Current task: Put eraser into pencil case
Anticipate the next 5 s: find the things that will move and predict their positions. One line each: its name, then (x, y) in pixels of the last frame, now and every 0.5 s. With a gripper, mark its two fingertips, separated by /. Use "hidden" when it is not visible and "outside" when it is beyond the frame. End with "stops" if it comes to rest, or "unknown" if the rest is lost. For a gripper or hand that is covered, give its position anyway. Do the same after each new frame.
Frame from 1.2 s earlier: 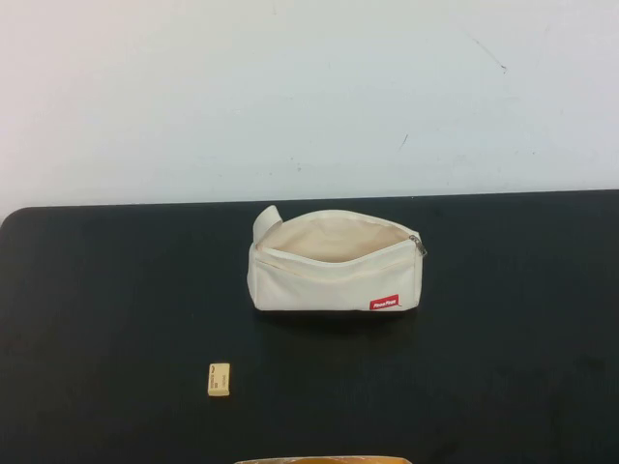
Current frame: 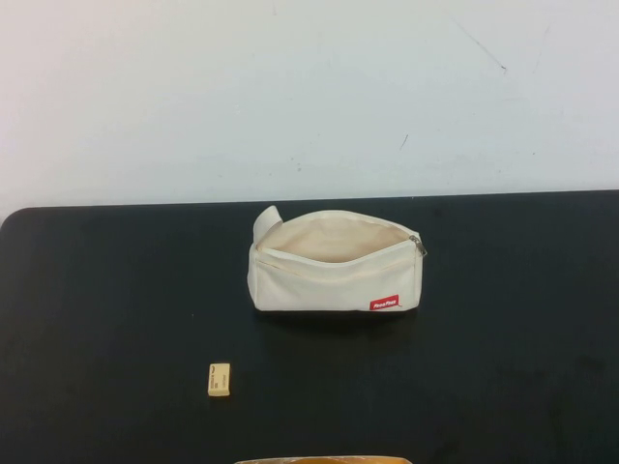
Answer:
robot's left gripper: outside outside outside outside outside (20, 379)/(20, 379) (171, 361)/(172, 361) (201, 389)/(241, 389) (211, 385)/(228, 386) (308, 228)/(326, 232) (326, 208)/(357, 218)

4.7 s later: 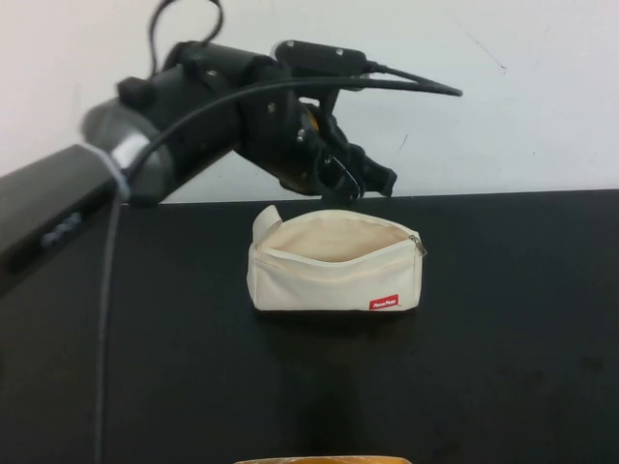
robot's left gripper: (335, 188)/(352, 192) (320, 178)/(349, 187) outside (67, 136)/(67, 136) (52, 396)/(52, 396) outside outside outside outside outside outside

